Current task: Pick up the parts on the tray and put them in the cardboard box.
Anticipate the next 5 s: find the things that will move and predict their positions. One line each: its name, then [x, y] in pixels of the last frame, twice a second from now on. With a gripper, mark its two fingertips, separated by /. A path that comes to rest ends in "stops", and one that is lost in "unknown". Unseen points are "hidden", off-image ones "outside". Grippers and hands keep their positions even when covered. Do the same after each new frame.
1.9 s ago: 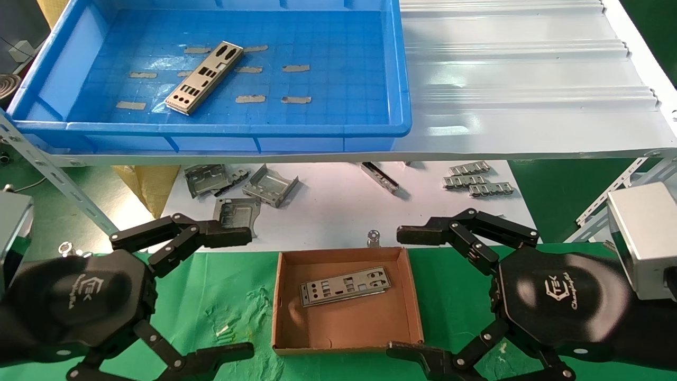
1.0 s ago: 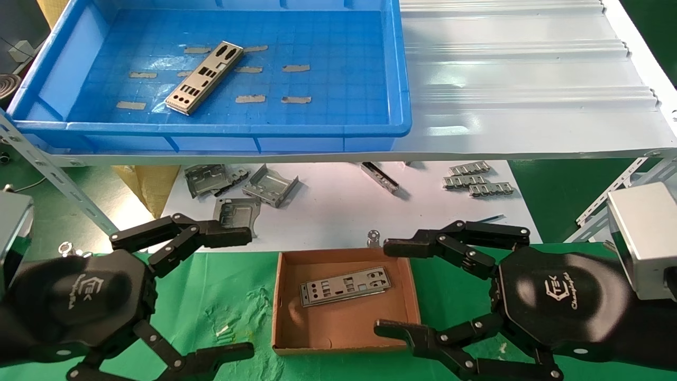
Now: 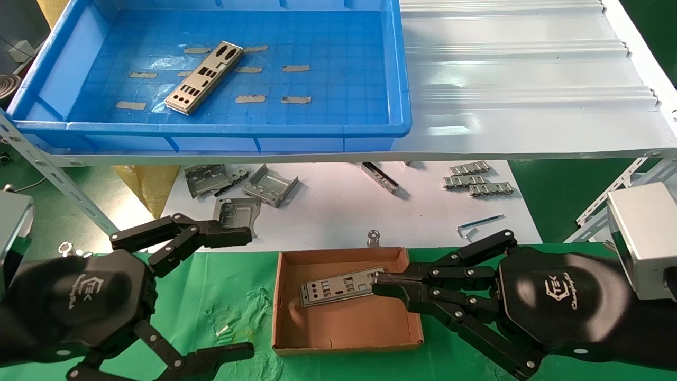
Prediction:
perforated metal I/O plate: [204, 77] [204, 77] [204, 77] [204, 77] [204, 77] [204, 77] [204, 77] [203, 71] [200, 60] [200, 42] [224, 55]
robot's left gripper: [239, 333]/[238, 241] [240, 332]/[238, 240] [254, 206]/[239, 139] [248, 78]/[221, 44] [232, 66]/[202, 41] [226, 65]/[193, 44] [229, 64]/[198, 44] [228, 59]/[207, 45] [225, 48]/[212, 39] [223, 18]/[210, 8] [256, 13]/[244, 2]
robot's right gripper: [374, 293]/[375, 281] [374, 290]/[375, 284] [374, 290]/[375, 284] [374, 290]/[375, 284] [374, 290]/[375, 284] [375, 303]/[377, 272] [382, 330]/[387, 251] [391, 348]/[396, 239] stops

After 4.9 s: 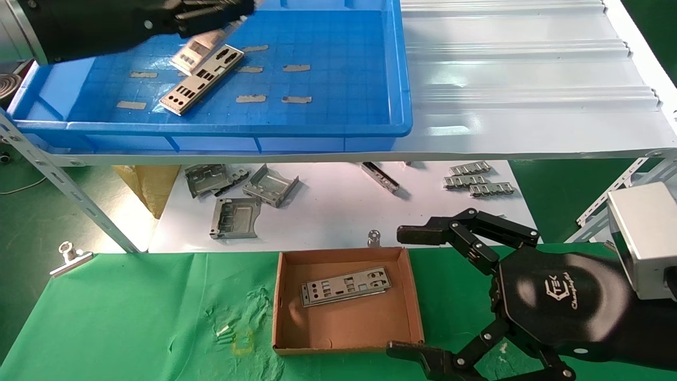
perforated metal I/O plate: [215, 33] [262, 144] [307, 247] [339, 300] [339, 288] stops
robot's left gripper: [244, 6]/outside [300, 85]/[293, 68] [336, 235]/[337, 211] [364, 296]/[366, 276] [368, 290]/[368, 273] [371, 284]/[369, 260] [379, 299]/[373, 255] [371, 298]/[363, 245] [346, 282]/[335, 227] [309, 277]/[298, 216] [267, 296]/[260, 221]

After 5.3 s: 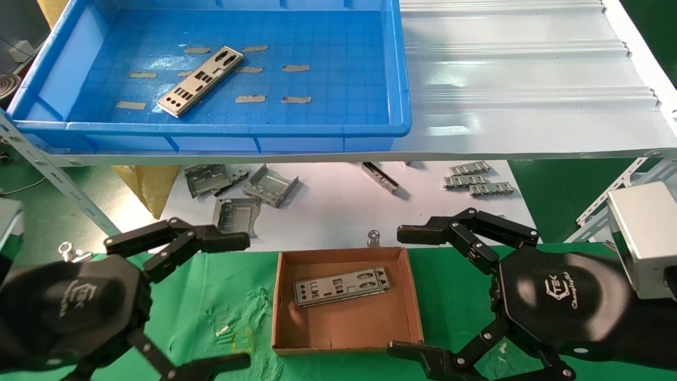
robot's left gripper: [245, 324]/[242, 236] [236, 340]/[236, 245] [238, 335]/[238, 242] stops

